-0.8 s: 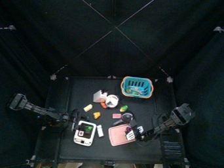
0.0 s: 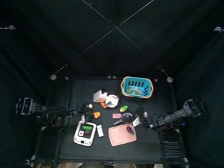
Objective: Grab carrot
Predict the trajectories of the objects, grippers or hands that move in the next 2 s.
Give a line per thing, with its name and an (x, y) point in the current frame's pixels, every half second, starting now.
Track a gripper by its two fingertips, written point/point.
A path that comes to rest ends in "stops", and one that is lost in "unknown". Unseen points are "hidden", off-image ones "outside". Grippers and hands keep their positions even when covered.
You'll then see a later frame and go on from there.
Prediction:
robot's left gripper: (94, 112)/(95, 120) (99, 110)/(100, 117) (104, 105)/(104, 113) (105, 102)/(105, 110) (106, 102)/(106, 110)
robot's right gripper: (128, 121)/(133, 117) (129, 109)/(134, 106) stops

